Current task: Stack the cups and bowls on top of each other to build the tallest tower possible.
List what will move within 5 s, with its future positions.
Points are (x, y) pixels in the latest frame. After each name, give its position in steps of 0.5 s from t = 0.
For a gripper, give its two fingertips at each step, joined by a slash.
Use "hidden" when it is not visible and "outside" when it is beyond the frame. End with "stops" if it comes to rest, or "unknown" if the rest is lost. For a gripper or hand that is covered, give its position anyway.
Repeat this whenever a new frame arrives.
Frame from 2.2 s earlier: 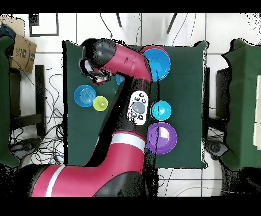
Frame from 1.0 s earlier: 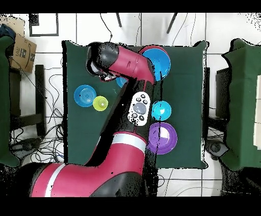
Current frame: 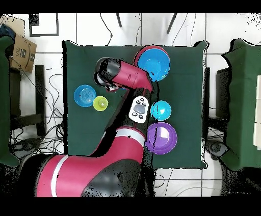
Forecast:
gripper: (111, 80)/(114, 88) (108, 85)/(111, 93) (102, 80)/(104, 88) (96, 77)/(98, 86) (96, 81)/(99, 90) (99, 82)/(102, 90) (106, 76)/(108, 84) (108, 78)/(110, 86) (105, 82)/(107, 89) (99, 83)/(101, 91) (96, 82)/(99, 90)

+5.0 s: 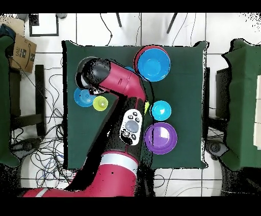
lime green cup: (100, 103) (100, 103) (100, 103) (100, 103) (100, 103) (100, 105) (99, 107) (103, 104) (107, 97) hidden hidden
gripper: (96, 83)/(98, 91) (92, 91)/(94, 100) (94, 93)/(96, 101) (97, 90)/(99, 97) (100, 84)/(102, 91) (102, 88)/(104, 95) (101, 92)/(103, 99) (94, 92)/(96, 100) (90, 86)/(93, 94) (91, 88)/(94, 96) (93, 90)/(96, 98)

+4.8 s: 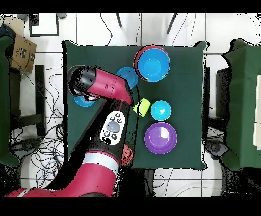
lime green cup: hidden hidden (111, 90) (113, 90) (114, 90) (115, 89) stops
gripper: (93, 89)/(95, 97) (95, 90)/(98, 98) (102, 87)/(104, 95) (106, 87)/(108, 94) (108, 87)/(110, 95) (110, 86)/(112, 94) (112, 86)/(114, 93) (112, 86)/(114, 93) (107, 83)/(109, 90) (100, 82)/(102, 89) (96, 82)/(98, 90)

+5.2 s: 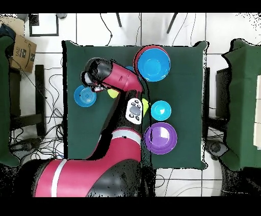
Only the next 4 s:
gripper: (95, 81)/(97, 89) (97, 81)/(99, 89) (109, 81)/(112, 88) (119, 76)/(123, 82) (126, 67)/(131, 73) (128, 50)/(137, 53) (134, 44)/(143, 47) (117, 43)/(127, 45) (105, 54)/(115, 56)

